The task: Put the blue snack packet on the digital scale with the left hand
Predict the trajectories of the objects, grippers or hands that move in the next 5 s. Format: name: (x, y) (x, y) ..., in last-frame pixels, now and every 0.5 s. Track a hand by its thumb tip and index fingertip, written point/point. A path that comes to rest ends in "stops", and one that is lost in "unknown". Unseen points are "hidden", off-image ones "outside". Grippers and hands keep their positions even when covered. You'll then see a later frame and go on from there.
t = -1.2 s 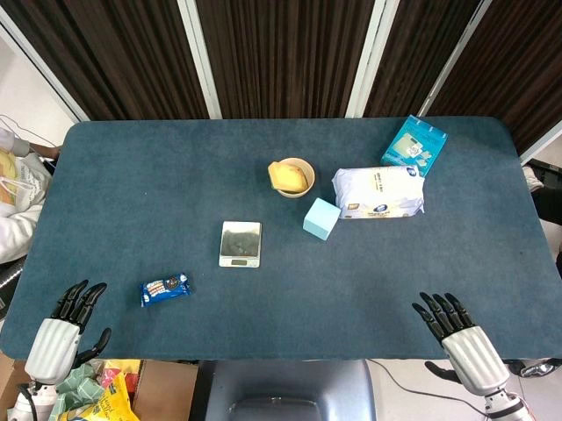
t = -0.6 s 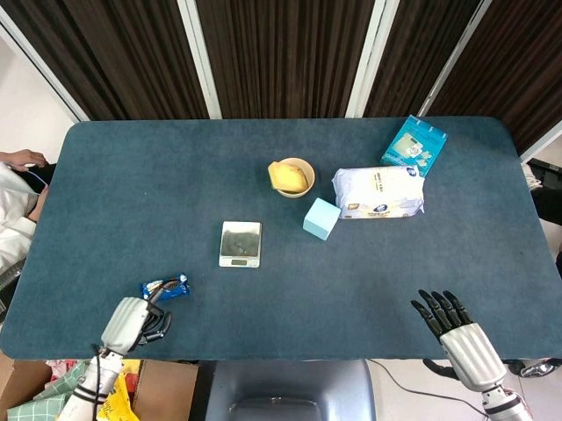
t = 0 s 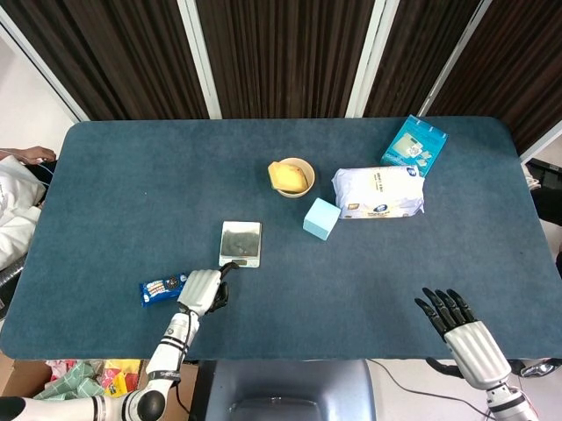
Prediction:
blue snack packet: (165, 289) (165, 289) (165, 289) (165, 289) (165, 289) (165, 289) (164, 287) (161, 285) (162, 283) (172, 266) (213, 242)
left robot hand: (225, 284)/(238, 266) (221, 275)/(234, 257) (214, 276)/(225, 260) (212, 278)/(224, 261) (213, 278)/(225, 261) (203, 282)/(212, 255) (177, 291)/(181, 252) (158, 299)/(163, 262) (161, 301)/(163, 266) (172, 275)/(171, 255) (214, 253)/(213, 232)

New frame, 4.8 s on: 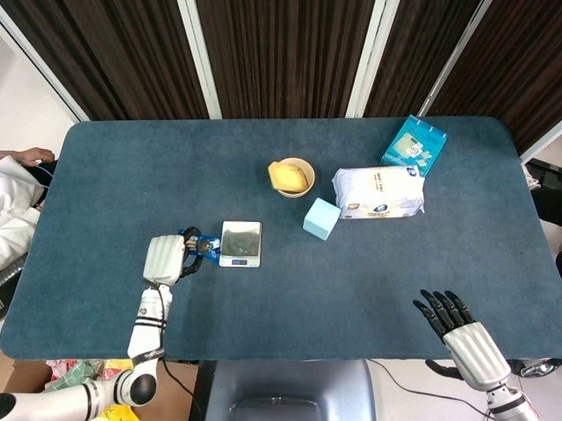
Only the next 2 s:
blue snack packet: (199, 245) (234, 239) (237, 235) stops
left robot hand: (200, 256)/(199, 234) (234, 249)/(234, 229) (234, 252)/(237, 219) (211, 256)/(212, 218) (112, 296)/(111, 253)
right robot hand: (427, 361)/(414, 301) (436, 359)/(429, 296) stops

